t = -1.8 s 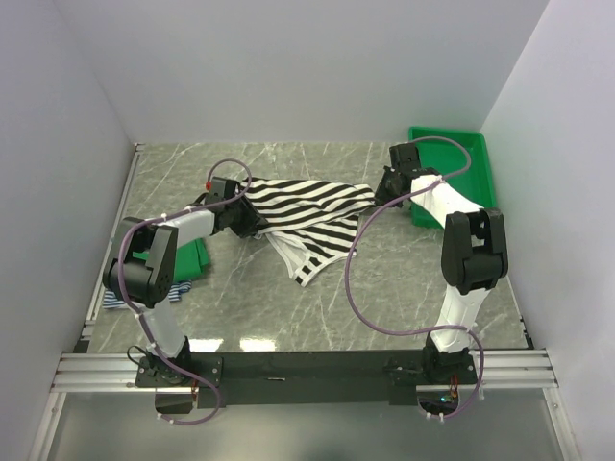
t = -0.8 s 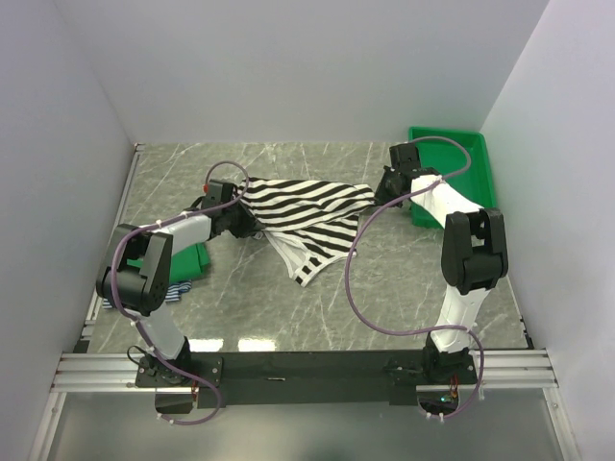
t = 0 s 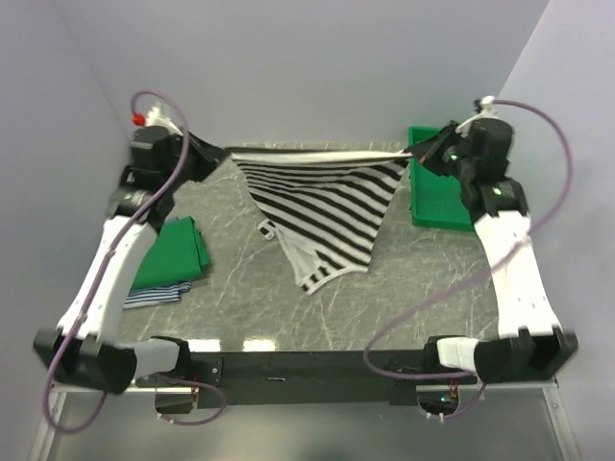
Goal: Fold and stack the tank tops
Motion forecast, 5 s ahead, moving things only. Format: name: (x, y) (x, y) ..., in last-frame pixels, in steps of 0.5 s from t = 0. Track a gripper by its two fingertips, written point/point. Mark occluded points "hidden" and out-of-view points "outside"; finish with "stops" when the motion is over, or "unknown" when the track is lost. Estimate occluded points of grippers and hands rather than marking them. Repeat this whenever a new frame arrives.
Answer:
black and white striped tank top: (323, 205) (308, 169) (318, 181) (317, 194) (317, 211) (319, 236) (317, 237) (317, 237) (317, 237) (317, 238) (317, 242)
robot's left gripper: (227, 152)/(227, 152) (200, 106)/(200, 106) (218, 43)/(218, 43) (211, 117)/(211, 117) (242, 255)/(242, 255) (246, 287)/(254, 280) (230, 249)/(240, 242) (229, 214)/(235, 209) (231, 204)/(235, 200) (232, 202)/(236, 198) (239, 214)/(243, 210)
robot's right gripper: (413, 148)/(413, 148) (443, 118)/(443, 118) (409, 49)/(409, 49) (406, 123)/(406, 123) (388, 277)/(388, 277) (393, 281)/(402, 290) (347, 274)/(358, 277) (239, 285)/(249, 283) (235, 302)/(244, 300) (240, 307)/(241, 307) (266, 317)/(266, 317)

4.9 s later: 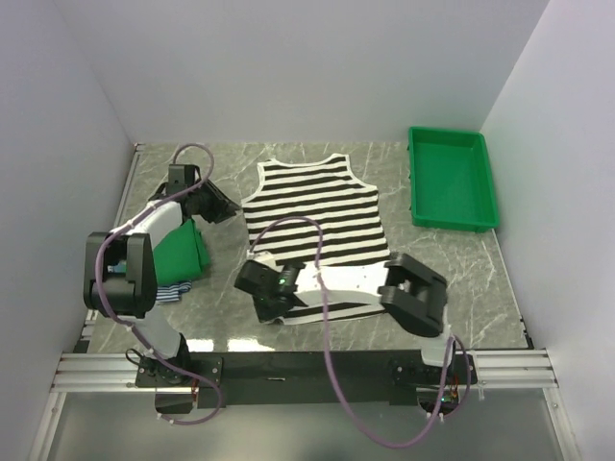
black and white striped tank top: (317, 242) (318, 244) (319, 246) (313, 245) (310, 245) (308, 247) (309, 249) (311, 250) (311, 250) (311, 249) (304, 251)
robot's left gripper: (236, 213)/(240, 208) (241, 213)/(246, 208) (239, 212)/(245, 208) (238, 209)/(238, 209) (219, 198)/(219, 198) (261, 181)/(261, 181) (277, 194)/(277, 194) (284, 194)/(284, 194) (287, 193)/(297, 189) (256, 194)/(257, 193) (251, 189)/(252, 189)
robot's right gripper: (265, 317)/(265, 317) (259, 312)/(259, 312) (263, 314)/(263, 314) (261, 313)/(261, 313) (237, 304)/(237, 304) (275, 308)/(275, 308) (289, 315)/(289, 315) (296, 317)/(296, 317) (301, 316)/(312, 318) (275, 298)/(283, 297) (253, 322)/(260, 319)

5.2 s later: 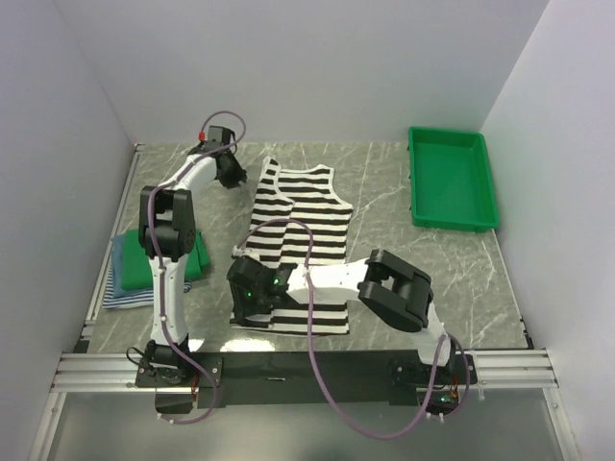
black and white striped tank top: (296, 254) (296, 254) (296, 254) (296, 254) (296, 254) (296, 254) (303, 254) (312, 251) (315, 251) stops
robot's left gripper: (240, 185)/(245, 182) (240, 152)/(250, 146) (322, 253)/(333, 252) (338, 288)/(350, 288) (342, 312)/(352, 313) (344, 323)/(352, 325) (347, 326)/(347, 326) (340, 317)/(340, 317) (350, 319)/(364, 322) (355, 327)/(364, 330) (356, 331)/(356, 331)
robot's right gripper: (237, 314)/(245, 312) (268, 240)/(280, 241) (351, 211)/(359, 214) (348, 205)/(356, 208) (352, 208)/(353, 208) (352, 207)/(352, 207) (361, 211)/(361, 211) (369, 196)/(369, 196) (367, 203)/(367, 203) (373, 211)/(373, 211) (374, 215)/(374, 215)

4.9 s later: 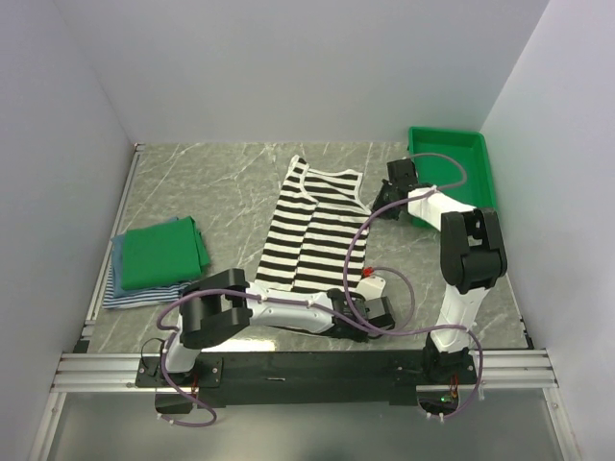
black and white striped tank top: (316, 254) (318, 256) (317, 256) (309, 258) (305, 259) (304, 258) (304, 258) (304, 258) (314, 240) (319, 230) (319, 230)
robot's left gripper: (356, 330)/(358, 331) (351, 335)/(351, 335) (335, 327)/(335, 327) (303, 313)/(303, 313) (287, 319)/(287, 319) (277, 323)/(287, 322) (282, 294)/(286, 294) (299, 302)/(299, 302) (320, 290)/(320, 290) (332, 265)/(334, 265) (285, 269)/(299, 266)
robot's right gripper: (374, 215)/(374, 215) (380, 210)/(380, 210) (378, 210)/(378, 210) (336, 195)/(336, 195) (324, 196)/(324, 196) (317, 201)/(324, 203) (325, 185)/(331, 187) (339, 202)/(340, 202) (338, 186)/(339, 186) (333, 164)/(345, 169) (343, 206)/(356, 210)

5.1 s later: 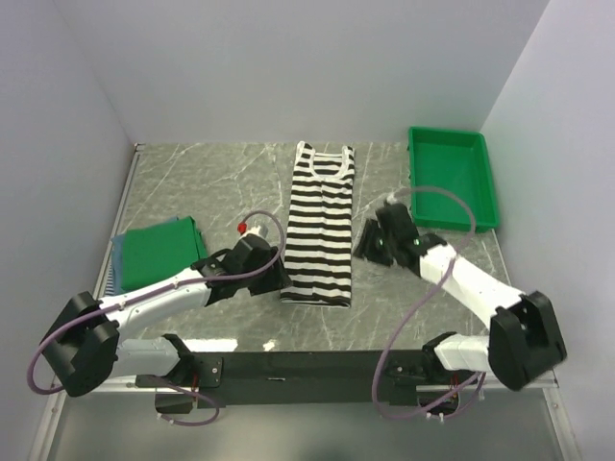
black and white striped tank top: (319, 230) (319, 230) (319, 230) (319, 234) (316, 253) (315, 247) (315, 228) (315, 220) (316, 219) (316, 221) (313, 229)
robot's left gripper: (275, 286)/(291, 282) (278, 296)/(290, 290) (279, 299)/(287, 295) (285, 299)/(285, 299) (287, 332)/(287, 332) (283, 303)/(283, 303) (288, 238)/(288, 238) (284, 216)/(290, 212) (286, 210)/(292, 207) (294, 260)/(294, 260) (297, 272)/(297, 272)
robot's right gripper: (353, 254)/(366, 258) (346, 291)/(356, 297) (342, 295)/(349, 299) (349, 301)/(349, 301) (346, 331)/(346, 331) (342, 300)/(342, 300) (345, 245)/(345, 245) (342, 212)/(348, 215) (339, 203)/(349, 207) (335, 259)/(344, 261) (332, 268)/(340, 269)

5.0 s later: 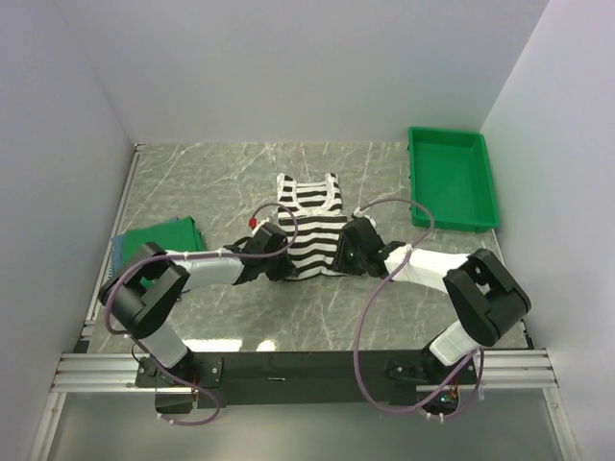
black and white striped tank top: (313, 230) (310, 243) (310, 249) (310, 250) (310, 250) (311, 254) (311, 266) (310, 252) (308, 233) (306, 221) (307, 221)
robot's left gripper: (297, 272)/(297, 272) (282, 296)/(287, 294) (266, 307)/(278, 301) (271, 302)/(280, 296) (275, 300)/(280, 296) (279, 300)/(279, 300) (274, 317)/(274, 317) (272, 259)/(272, 259) (270, 194)/(270, 194) (254, 195)/(264, 184) (262, 237)/(276, 224)
robot's right gripper: (332, 268)/(340, 269) (341, 294)/(353, 295) (342, 300)/(353, 303) (343, 297)/(352, 301) (344, 295)/(348, 296) (347, 298)/(347, 298) (350, 311)/(350, 311) (352, 259)/(352, 259) (338, 190)/(338, 190) (339, 179)/(351, 183) (333, 231)/(339, 231)

